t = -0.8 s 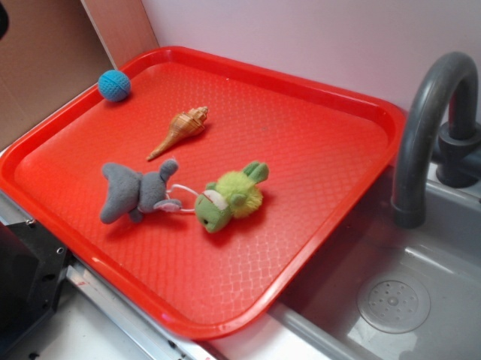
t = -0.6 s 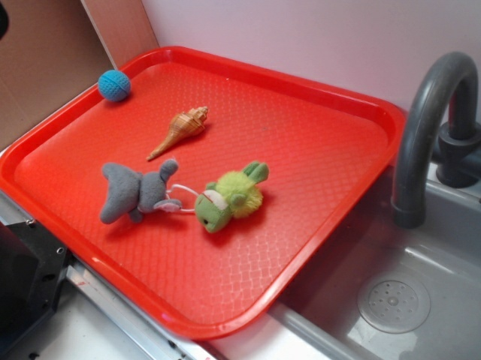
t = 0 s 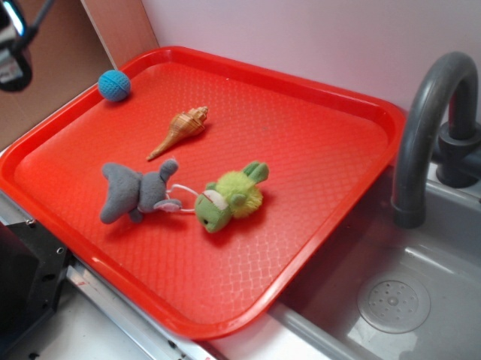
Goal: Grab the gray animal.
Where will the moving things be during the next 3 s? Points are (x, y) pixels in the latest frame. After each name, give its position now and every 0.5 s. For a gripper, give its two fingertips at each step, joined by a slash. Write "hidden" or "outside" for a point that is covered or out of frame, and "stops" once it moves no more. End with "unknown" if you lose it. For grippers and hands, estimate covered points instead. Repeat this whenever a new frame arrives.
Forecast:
gray plush elephant: (137, 192) (137, 193) (135, 196) (134, 200) (131, 184) (129, 146) (131, 85)
robot's right gripper: (20, 40)/(32, 74) (92, 89)/(87, 131) (148, 150)/(143, 193) (161, 194)/(156, 235) (148, 202)/(146, 234) (153, 149)/(161, 173) (134, 45)/(161, 56)

